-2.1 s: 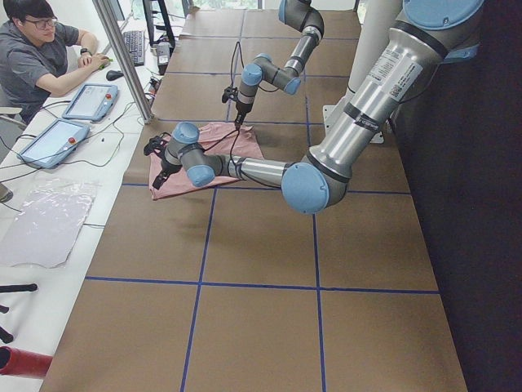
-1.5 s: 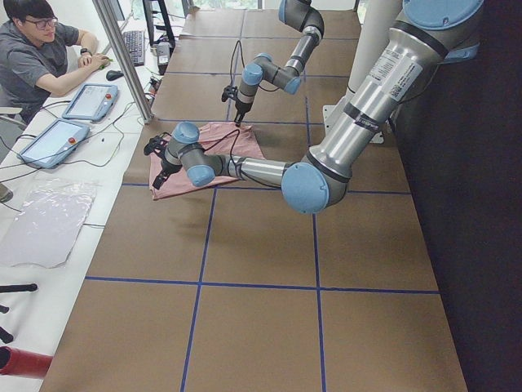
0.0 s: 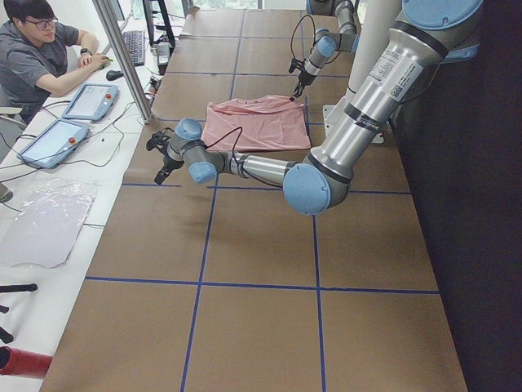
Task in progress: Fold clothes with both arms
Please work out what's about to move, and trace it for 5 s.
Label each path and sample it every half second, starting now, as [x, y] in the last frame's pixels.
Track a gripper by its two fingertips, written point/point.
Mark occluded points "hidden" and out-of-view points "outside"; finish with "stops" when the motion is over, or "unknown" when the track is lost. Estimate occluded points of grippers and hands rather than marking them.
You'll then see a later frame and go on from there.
robot's left gripper: [160, 183]/[173, 169] [160, 183]/[173, 169] [160, 183]/[173, 169] [161, 183]/[173, 169] [161, 183]/[173, 169] [161, 183]/[173, 169] [161, 183]/[173, 169] [161, 183]/[174, 169] [163, 178]/[176, 163] [201, 152]/[209, 136] [273, 134]/[274, 116]
robot's right gripper: [294, 101]/[294, 101] [296, 104]/[296, 99] [298, 108]/[294, 97] [303, 109]/[300, 104] [308, 110]/[306, 106] [306, 108]/[306, 108] [303, 103]/[303, 103] [310, 103]/[309, 102] [308, 101]/[305, 94] [301, 89]/[298, 82] [297, 83]/[295, 78]

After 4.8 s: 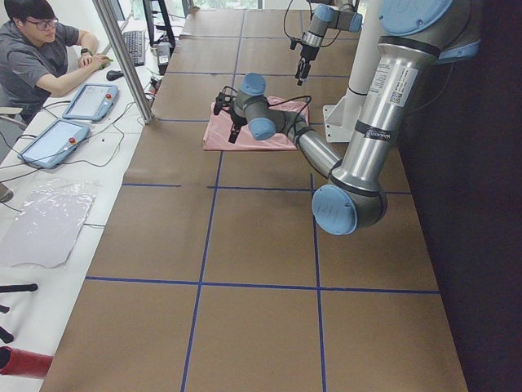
robot's left gripper: [250, 138]/[254, 120] [297, 136]/[294, 121] [310, 146]/[307, 135] [311, 149]/[308, 139] [311, 149]/[308, 140] [311, 148]/[309, 141] [310, 144]/[310, 144] [310, 142]/[310, 142] stops
robot's right gripper: [299, 84]/[296, 78] [294, 81]/[293, 76] [292, 81]/[291, 75] [291, 80]/[291, 75] [291, 80]/[290, 75] [291, 80]/[290, 75] [291, 81]/[290, 76] [288, 92]/[291, 87] [287, 104]/[291, 98] [292, 107]/[295, 101] [296, 109]/[300, 103]

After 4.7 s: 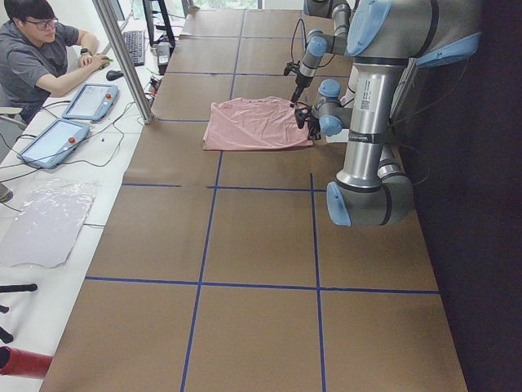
pink shirt: [258, 125] [258, 125] [258, 125] [258, 125] [258, 125] [258, 125] [258, 125] [265, 123] [272, 121] stops
robot's left gripper: [310, 139]/[309, 139] [309, 139]/[309, 139] [309, 139]/[309, 139] [309, 139]/[309, 139] [309, 139]/[309, 139] [309, 139]/[309, 138] [310, 134]/[310, 134] [318, 108]/[318, 108] [317, 95]/[317, 95] [298, 108]/[298, 108] [276, 117]/[276, 117]
robot's right gripper: [294, 108]/[297, 102] [298, 109]/[301, 103] [299, 110]/[302, 104] [299, 111]/[302, 104] [299, 110]/[301, 107] [300, 109]/[300, 109] [299, 107]/[299, 107] [304, 85]/[304, 84] [308, 72]/[308, 71] [294, 81]/[294, 80] [272, 89]/[273, 89]

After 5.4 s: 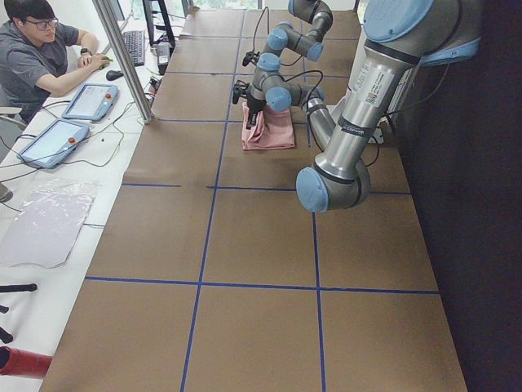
robot's left gripper: [243, 132]/[243, 130] [212, 146]/[217, 136] [217, 141]/[224, 127] [222, 152]/[232, 139] [211, 182]/[226, 168] [210, 210]/[224, 192] [213, 263]/[226, 238] [226, 284]/[237, 256] stops
robot's right gripper: [249, 98]/[250, 97] [218, 99]/[222, 91] [218, 87]/[223, 77] [234, 60]/[235, 50] [248, 26]/[246, 17] [264, 17]/[263, 9] [267, 9]/[267, 2] stops

